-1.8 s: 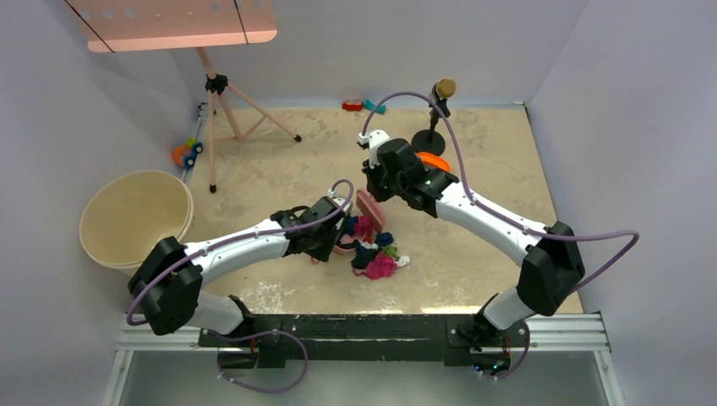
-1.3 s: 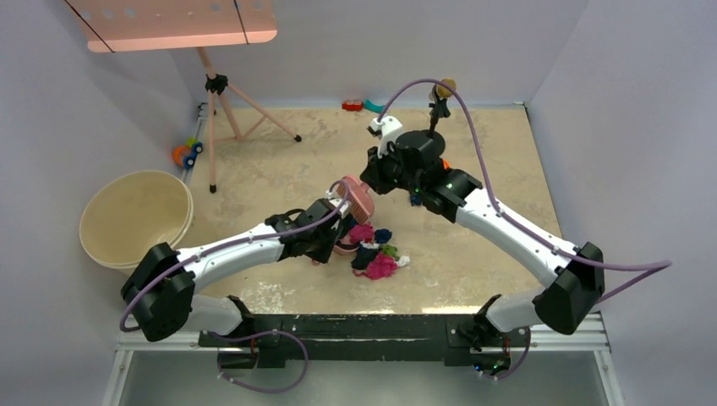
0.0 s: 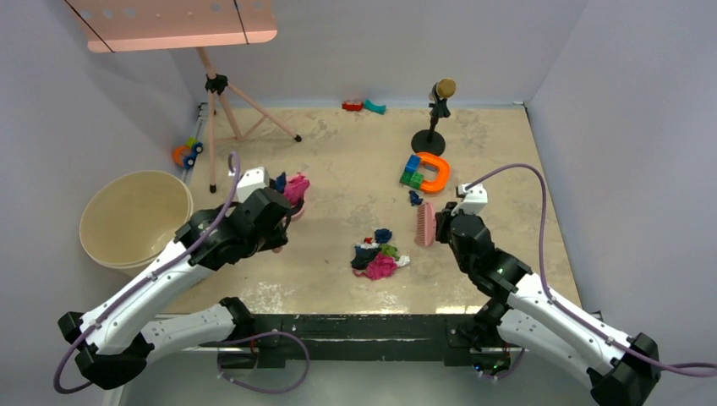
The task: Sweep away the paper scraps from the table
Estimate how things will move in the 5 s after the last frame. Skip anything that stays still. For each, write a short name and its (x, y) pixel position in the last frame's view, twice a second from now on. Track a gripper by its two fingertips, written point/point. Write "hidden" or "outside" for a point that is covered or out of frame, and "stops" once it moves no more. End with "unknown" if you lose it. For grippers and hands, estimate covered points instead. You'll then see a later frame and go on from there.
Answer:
pink dustpan: (287, 205) (217, 172) (166, 150) (176, 173) (180, 182) (180, 184) (173, 180) (163, 173) (175, 181) (228, 160) (282, 183)
pink hand brush: (430, 224) (428, 222) (427, 222) (426, 222) (425, 223) (424, 224) (423, 224) (422, 224) (422, 224) (427, 212) (425, 203)
magenta paper scrap: (296, 188) (215, 158) (157, 158) hidden (171, 182) (170, 186) hidden hidden hidden hidden hidden
dark blue paper scrap: (278, 183) (192, 159) (131, 152) hidden hidden hidden hidden hidden hidden hidden (175, 234)
robot's left gripper: (274, 234)/(283, 231) (225, 213)/(234, 206) (185, 196)/(192, 187) (186, 210)/(193, 200) (199, 216)/(204, 206) (206, 209)/(207, 199) (202, 205)/(201, 195) (201, 200)/(199, 190) (198, 201)/(198, 191) (227, 175)/(232, 166) (280, 223)/(289, 221)
robot's right gripper: (439, 213)/(440, 213) (439, 211)/(440, 211) (437, 211)/(439, 211) (437, 212)/(438, 212) (435, 213)/(436, 213) (434, 213)/(435, 213) (433, 213)/(435, 213) (432, 214)/(433, 214) (432, 214)/(433, 214) (433, 207)/(434, 207) (440, 190)/(442, 190)

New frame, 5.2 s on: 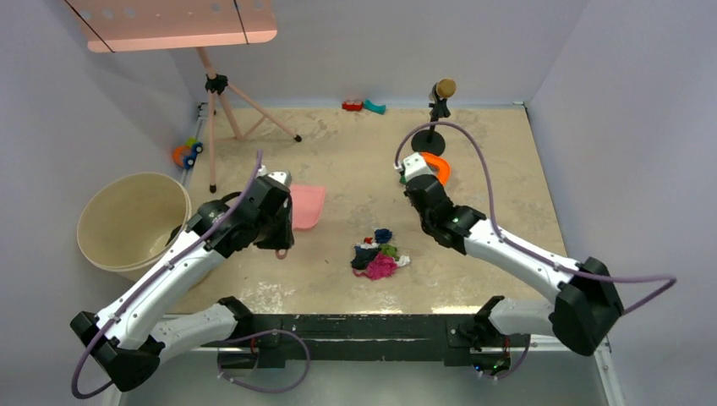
pink dustpan: (300, 211) (300, 232) (299, 237) (300, 237) (306, 242) (325, 252) (348, 260) (362, 266) (367, 255) stops
pink hand brush: (421, 201) (401, 204) (387, 239) (379, 269) (376, 234) (394, 204) (403, 189) (401, 198) (385, 220) (382, 221) (378, 221)
magenta paper scrap: (380, 267) (380, 267) (380, 267) (380, 260) (382, 236) (381, 226) (380, 220) (381, 221) (376, 249) (371, 253) (365, 257)
green paper scrap: (389, 251) (389, 251) (389, 251) hidden (397, 235) (398, 226) (399, 221) (399, 221) (383, 240) (376, 243) (369, 246)
black paper scrap: (363, 257) (363, 257) (363, 257) (363, 257) hidden hidden (370, 202) (370, 202) hidden hidden hidden
white paper scrap: (402, 261) (402, 261) (402, 261) hidden (399, 252) (397, 244) (395, 238) (396, 238) (399, 243) (395, 248) (391, 252)
dark blue paper scrap: (383, 236) (383, 236) hidden hidden hidden hidden (399, 200) (394, 203) hidden hidden hidden
small blue paper scrap: hidden (370, 212) (369, 211) hidden hidden hidden (361, 187) stops
robot's left gripper: (283, 241)/(292, 241) (280, 266)/(289, 267) (277, 266)/(286, 268) (278, 267)/(287, 269) (279, 268)/(288, 270) (290, 269)/(299, 272) (318, 276)/(325, 281) (332, 276)/(339, 281) (338, 269)/(345, 274) (340, 268)/(348, 272) (331, 270)/(338, 274)
robot's right gripper: (430, 193)/(432, 192) (389, 192)/(389, 191) (378, 238)/(378, 236) (371, 258)/(371, 257) (359, 208)/(359, 206) (389, 173)/(390, 172) (402, 171)/(403, 170) (390, 179)/(390, 179) (380, 200)/(380, 199) (412, 191)/(413, 190) (401, 196)/(402, 195)

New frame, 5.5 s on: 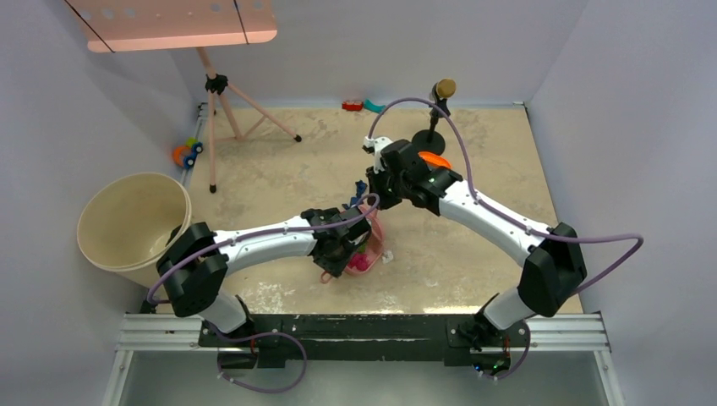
pink dustpan: (360, 255) (343, 234) (326, 214) (299, 192) (221, 159) (196, 163) (178, 168) (163, 165) (174, 163) (168, 153) (163, 163)
pink hand brush: (374, 222) (392, 218) (411, 214) (425, 211) (423, 209) (421, 209) (423, 212) (426, 214) stops
magenta paper scrap: (360, 261) (341, 236) (322, 211) (295, 186) (227, 163) (197, 171) (184, 176) (171, 174) (176, 174) hidden hidden
green paper scrap: (362, 249) (347, 228) (333, 206) (307, 183) (228, 154) (199, 155) (176, 168) (156, 167) (161, 170) (145, 164) hidden
white paper scrap: (388, 257) (384, 268) (380, 278) (376, 287) stops
robot's left gripper: (330, 270)/(336, 275) (331, 266)/(338, 271) (319, 255)/(327, 259) (282, 219)/(292, 221) (216, 203)/(228, 201) (197, 210)/(207, 205) (194, 211)/(201, 202) (188, 201)/(193, 191) (201, 192)/(201, 182) (194, 181)/(194, 172) (197, 193)/(196, 183)
robot's right gripper: (371, 200)/(372, 200) (406, 180)/(407, 180) (426, 188)/(428, 188) (429, 192)/(430, 192) (427, 191)/(428, 191) (425, 192)/(427, 191) (427, 194)/(428, 194) stops

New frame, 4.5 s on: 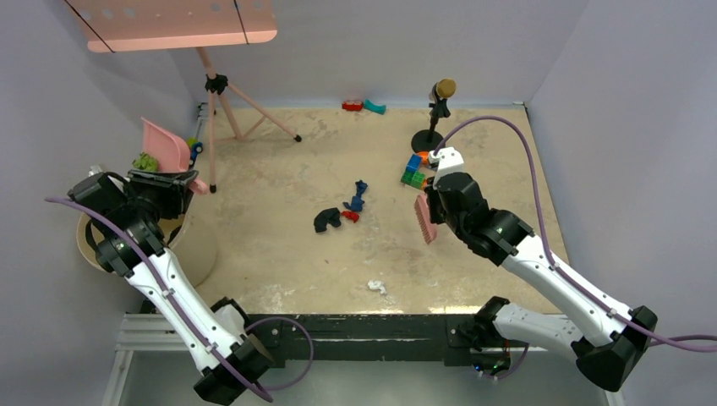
pink dustpan: (168, 153) (163, 163) (169, 172) (171, 171) (162, 158) (213, 141) (257, 180) (263, 188) (266, 193) (263, 192) (257, 192)
pink hand brush: (428, 216) (428, 216) (427, 217) (427, 218) (423, 218) (394, 237) (386, 289) (382, 276) (353, 213) (326, 192) (302, 210)
green paper scrap: (145, 164) hidden hidden hidden hidden hidden hidden hidden (154, 256) (154, 256) hidden
robot's left gripper: (195, 181)/(195, 172) (198, 193)/(197, 184) (202, 199)/(200, 190) (199, 188)/(196, 178) (184, 186)/(183, 176) (233, 180)/(239, 174) (260, 217)/(267, 214) (262, 225)/(270, 223) (264, 228)/(272, 226) (261, 228)/(269, 226) (253, 227)/(261, 225)
robot's right gripper: (431, 198)/(432, 198) (430, 199)/(431, 198) (429, 199)/(430, 199) (429, 200)/(430, 200) (428, 199)/(430, 199) (402, 213)/(403, 212) (392, 267)/(392, 265) (375, 263)/(375, 262) (346, 204)/(347, 203) (317, 168)/(318, 167) (305, 185)/(306, 185)

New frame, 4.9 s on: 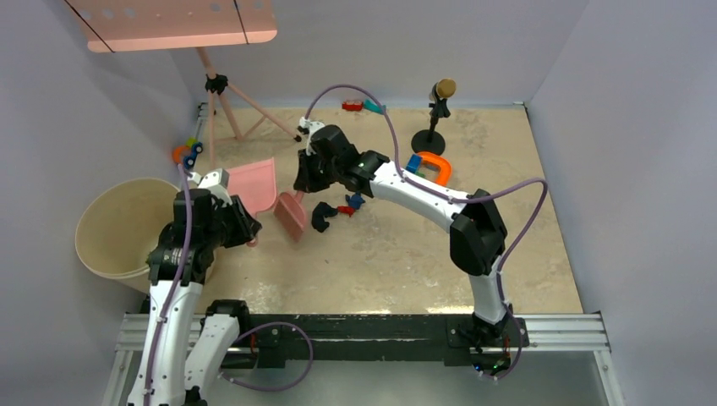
pink dustpan: (252, 188) (279, 208) (316, 232) (332, 249) (342, 241) (345, 239) (346, 237) (345, 234) (344, 235) (345, 235) (340, 230)
pink hand brush: (291, 213) (347, 196) (375, 173) (397, 172) (391, 180) (367, 187) (363, 206) (369, 199) (387, 192) (372, 197) (366, 204)
black paper scrap: (323, 216) hidden (351, 204) (351, 204) (351, 204) (348, 208) (342, 233) (339, 238) (339, 240) (339, 239) (338, 231)
white paper scrap: hidden (383, 188) (383, 188) (383, 188) (383, 188) (375, 202) hidden hidden (366, 209) (365, 209) (351, 215)
red paper scrap: (346, 210) (360, 210) (360, 210) (360, 210) (360, 210) (357, 216) (350, 242) (347, 243) (346, 245) (348, 244) (345, 237)
dark blue paper scrap: (355, 202) (367, 201) (368, 201) (369, 201) (369, 201) (364, 206) (352, 233) (349, 230) stops
robot's left gripper: (251, 227)/(259, 224) (273, 236)/(281, 234) (297, 255)/(305, 257) (305, 264)/(313, 268) (316, 259)/(323, 262) (319, 254)/(327, 258) (320, 253)/(327, 257) (318, 249)/(325, 253) (316, 252)/(323, 256) (318, 253)/(326, 257) (317, 247)/(324, 251)
robot's right gripper: (298, 185)/(299, 185) (355, 172)/(356, 172) (383, 147)/(384, 147) (382, 150)/(383, 150) (372, 160)/(373, 159) (356, 175)/(356, 175) (348, 190)/(349, 189) (372, 172)/(373, 172) (393, 161)/(394, 160) (357, 184)/(358, 183) (358, 188)/(358, 187)

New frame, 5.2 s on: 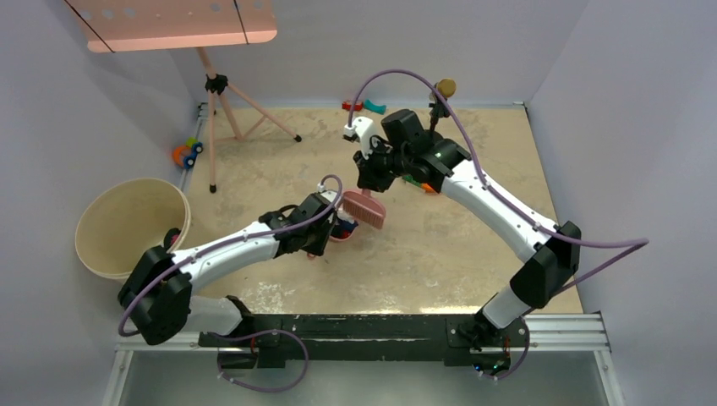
pink dustpan: (338, 229) (321, 210) (301, 192) (281, 174) (225, 165) (175, 161) (175, 177) (167, 171) (158, 161) (160, 149) (157, 146)
pink hand brush: (364, 206) (383, 207) (404, 211) (424, 215) (423, 215) (425, 222) (426, 226) stops
red paper scrap: (344, 234) hidden hidden hidden hidden (176, 160) (181, 179) (175, 176) hidden hidden (169, 239)
dark blue paper scrap: (347, 225) hidden hidden hidden hidden (164, 156) (169, 178) (164, 176) hidden hidden hidden
robot's left gripper: (316, 243)/(323, 246) (314, 236)/(322, 239) (298, 228)/(307, 229) (275, 210)/(284, 207) (230, 197)/(237, 189) (191, 193)/(196, 183) (207, 206)/(207, 195) (202, 189)/(200, 179) (193, 177)/(188, 167) (194, 162)/(188, 152) (193, 154)/(190, 144)
robot's right gripper: (360, 182)/(361, 181) (392, 152)/(393, 151) (425, 175)/(427, 175) (431, 198)/(433, 198) (432, 199)/(433, 198) (432, 205)/(433, 204) (433, 209)/(434, 208) stops

